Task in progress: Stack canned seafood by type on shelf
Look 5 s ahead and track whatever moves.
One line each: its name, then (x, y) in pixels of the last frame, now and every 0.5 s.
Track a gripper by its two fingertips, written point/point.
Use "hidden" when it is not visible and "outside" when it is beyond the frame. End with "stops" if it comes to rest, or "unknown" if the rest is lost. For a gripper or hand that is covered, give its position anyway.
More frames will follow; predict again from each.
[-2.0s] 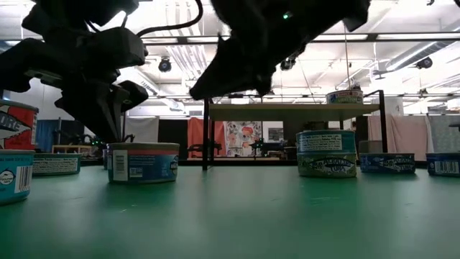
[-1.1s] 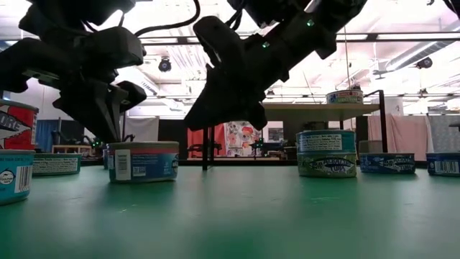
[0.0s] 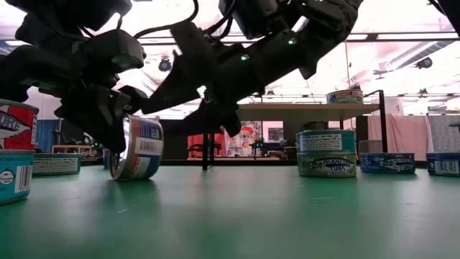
blue and pink seafood can: (137, 147) (139, 148) (151, 140) (174, 128) (216, 74) (249, 39) (260, 20) (257, 4) (249, 2) (244, 2) (243, 3)
robot's left gripper: (120, 152)/(120, 152) (126, 153)/(126, 153) (126, 152)/(126, 152) (122, 118)/(122, 118) (164, 52)/(164, 52) (206, 29)/(206, 31) outside/(213, 14) outside outside/(237, 12) outside/(239, 4) outside/(238, 2)
robot's right gripper: (144, 109)/(167, 131) (130, 133)/(156, 145) (140, 142)/(154, 145) (175, 129)/(185, 132) (228, 48)/(231, 69) (266, 20)/(263, 46) (277, 6)/(271, 32) outside/(263, 11) outside/(257, 6) outside/(251, 7) outside/(249, 13)

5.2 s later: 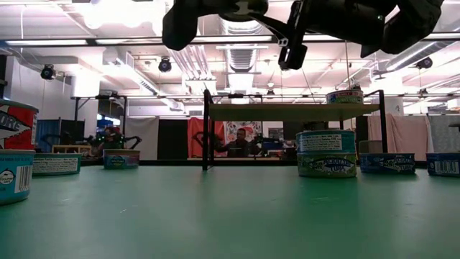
blue and pink seafood can: (243, 3) hidden hidden hidden (195, 0) (199, 0) (203, 0) (206, 0) (214, 3) (232, 18) (245, 58)
robot's left gripper: outside/(237, 3) outside outside outside outside outside outside outside outside (184, 31)/(195, 37) (156, 47)/(172, 58)
robot's right gripper: outside/(249, 14) outside/(252, 8) outside outside outside outside outside outside outside (248, 17)/(247, 13) (253, 64)/(254, 58)

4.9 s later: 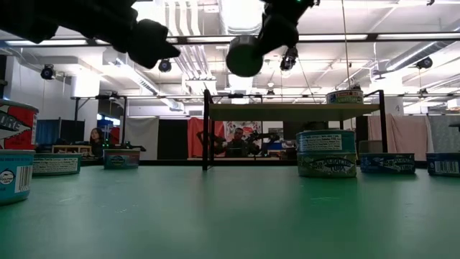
blue and pink seafood can: (245, 55) (244, 69) (244, 82) (245, 87) (243, 87) (241, 87) (241, 86) (241, 90) (241, 93) stops
robot's left gripper: (163, 45)/(178, 54) (156, 47)/(171, 58) (177, 37)/(189, 43) (179, 37)/(190, 42) (179, 37)/(190, 42) (179, 37)/(190, 42) (179, 37)/(190, 42) (179, 37)/(190, 42) (179, 39)/(190, 45) (183, 38)/(193, 42) (196, 39)/(197, 39)
robot's right gripper: (253, 57)/(254, 51) (256, 84)/(256, 77) (255, 98)/(254, 91) (255, 99)/(254, 91) (252, 96)/(252, 86) (252, 93)/(252, 84) (246, 91)/(249, 85) (247, 95)/(250, 89) (244, 87)/(249, 82) (244, 71)/(247, 73) (248, 77)/(248, 77)

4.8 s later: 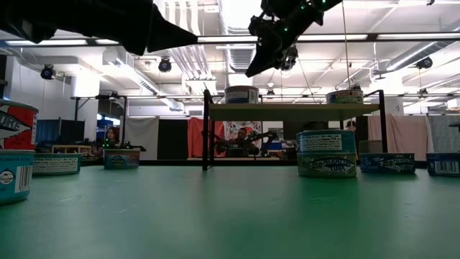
robot's right gripper: (247, 75)/(247, 75) (257, 85)/(257, 85) (260, 93)/(260, 93) (259, 92)/(259, 92) (258, 90)/(258, 90) (235, 65)/(235, 65) (235, 88)/(235, 88) (240, 96)/(241, 96) (245, 80)/(245, 80) (246, 89)/(246, 89) (237, 92)/(237, 92)

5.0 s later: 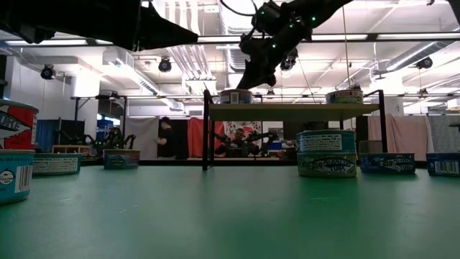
robot's right gripper: (237, 92)/(237, 92) (232, 92)/(232, 92) (233, 92)/(233, 92) (229, 96)/(229, 96) (229, 97)/(229, 97) (228, 98)/(228, 98) (228, 98)/(228, 98) (228, 97)/(228, 97) (229, 87)/(229, 87) (240, 56)/(240, 56) (275, 49)/(275, 49)

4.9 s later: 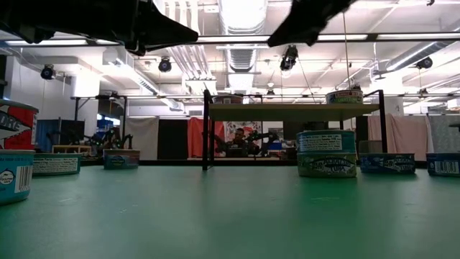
teal tuna can: (326, 142) (326, 142) (326, 142) (326, 142) (326, 142) (326, 142) (315, 141) (314, 141) (315, 141) (312, 137) (308, 130)
green albacore tuna can: (327, 165) (327, 165) (327, 165) (327, 165) (327, 165) (327, 165) (316, 165) (316, 165) (316, 165) (314, 165) (308, 165)
robot's left gripper: (198, 36)/(198, 36) (200, 29)/(200, 29) (233, 39)/(233, 39) (277, 82)/(277, 82) (279, 100)/(279, 100) (278, 104)/(278, 104) (279, 106)/(280, 106) (296, 119)/(296, 119) (306, 132)/(306, 132) (302, 141)/(302, 141) (304, 138)/(304, 138)
robot's right gripper: (269, 46)/(269, 46) (300, 80)/(300, 80) (320, 95)/(320, 95) (350, 115)/(350, 115) (354, 121)/(355, 121) (350, 139)/(350, 139) (332, 137)/(332, 137) (331, 136)/(331, 136) (332, 137)/(332, 137) (323, 125)/(323, 125) (315, 111)/(315, 111)

